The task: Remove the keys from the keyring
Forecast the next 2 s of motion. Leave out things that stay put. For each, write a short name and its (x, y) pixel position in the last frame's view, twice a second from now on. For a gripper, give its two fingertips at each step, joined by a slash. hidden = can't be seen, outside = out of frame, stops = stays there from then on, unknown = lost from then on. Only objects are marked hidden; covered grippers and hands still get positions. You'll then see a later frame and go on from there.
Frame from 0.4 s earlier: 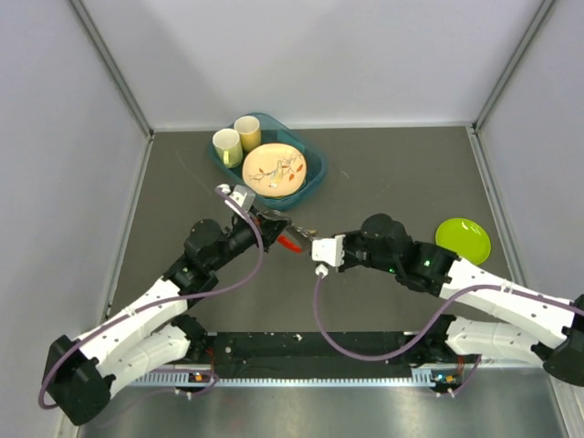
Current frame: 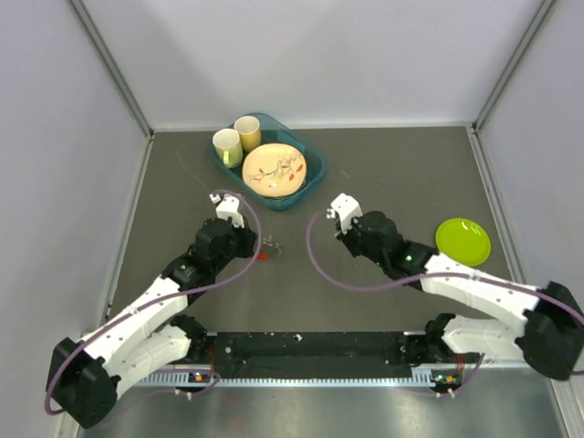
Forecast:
large keyring with red handle and keys: (255, 249) (241, 256) (232, 260) stops
robot's left gripper: (255, 234)/(255, 234) (219, 241)/(226, 239) (216, 195)/(246, 195) (232, 196)/(255, 215) (233, 201)/(256, 222)
robot's right gripper: (343, 230)/(343, 230) (352, 224)/(364, 221) (355, 194)/(388, 188) (389, 202)/(419, 196) (386, 205)/(416, 200)

